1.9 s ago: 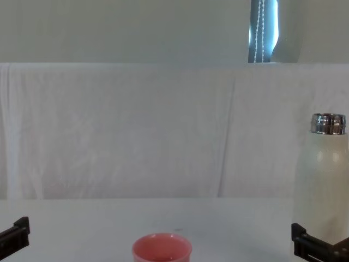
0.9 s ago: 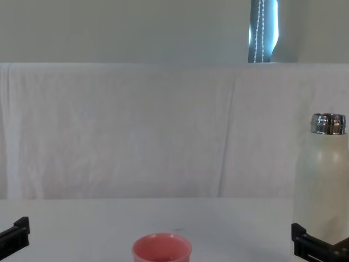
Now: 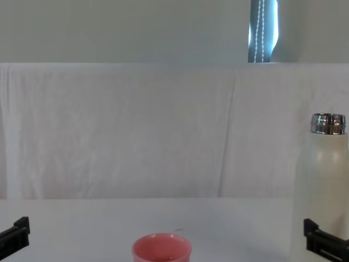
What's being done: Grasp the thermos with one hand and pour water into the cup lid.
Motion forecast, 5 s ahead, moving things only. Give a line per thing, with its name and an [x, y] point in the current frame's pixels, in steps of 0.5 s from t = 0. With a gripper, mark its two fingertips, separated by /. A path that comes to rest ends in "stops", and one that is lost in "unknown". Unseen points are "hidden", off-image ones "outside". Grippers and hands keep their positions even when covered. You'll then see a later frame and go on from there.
white thermos with steel neck: [323, 201] [323, 201] [323, 201] [323, 201] [323, 201] [323, 201] [322, 201] [321, 201] [320, 199] [314, 182] [300, 167]
right gripper: [309, 227]/[348, 220] [320, 213]/[348, 207] [315, 214]/[348, 208] [310, 211]/[348, 206] [307, 204]/[348, 200] [303, 200]/[348, 196] [296, 198]/[348, 195] [295, 197]/[348, 194] [293, 195]/[348, 192] [287, 178]/[344, 172] [273, 167]/[327, 151]

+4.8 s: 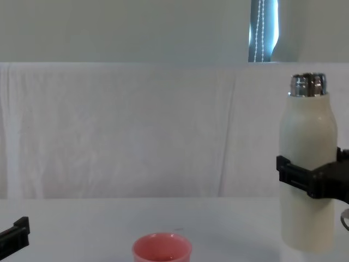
white thermos with steel neck: [308, 167] [288, 166] [269, 168] [261, 183] [254, 198] [249, 205] [248, 210] [246, 209] [249, 202] [252, 198] [252, 197]
right gripper: [281, 163]/[339, 154] [261, 174]/[309, 145] [244, 186]/[283, 141] [240, 207]/[270, 154] [235, 227]/[257, 167] [233, 237]/[248, 175] [234, 242]/[243, 181] [235, 241]/[239, 179] [238, 234]/[241, 173] [241, 230]/[243, 170] [242, 227]/[243, 168]

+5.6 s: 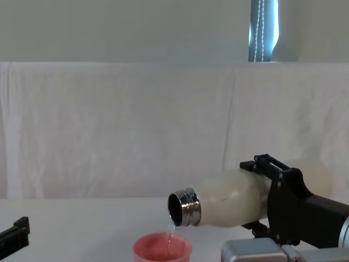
white thermos with steel neck: [254, 194] [254, 193] [254, 192] [254, 191] [255, 189] [255, 188] [251, 183] [250, 172] [260, 159] [270, 146] [281, 147]
right gripper: [244, 225]/[243, 165] [244, 224]/[243, 164] [244, 223]/[243, 163] [244, 222]/[243, 162] [245, 220]/[244, 161] [245, 219]/[244, 159] [240, 214]/[243, 154] [235, 202]/[247, 144] [240, 184]/[265, 133] [245, 167]/[282, 122] [253, 162]/[301, 125]

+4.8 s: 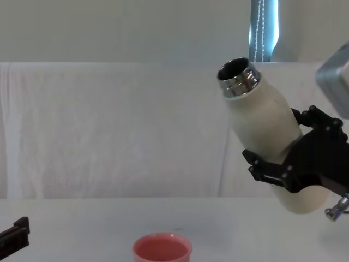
white thermos with steel neck: [275, 138] [290, 160] [304, 181] [316, 198] [323, 198] [326, 198] [329, 199] [331, 200] stops
right gripper: [248, 156]/[293, 115] [262, 170]/[312, 139] [276, 184]/[331, 164] [289, 195]/[347, 183] [296, 194]/[348, 185] [300, 194]/[348, 186] [303, 195]/[348, 188] [305, 196]/[348, 190] [306, 197]/[348, 191] stops

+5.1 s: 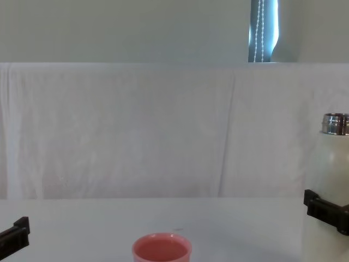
right gripper: [309, 197]/[348, 192] [312, 200]/[348, 194] [317, 202]/[348, 196] [324, 206]/[348, 200] [327, 218]/[348, 210] [308, 234]/[348, 224] [289, 238]/[344, 228] stops

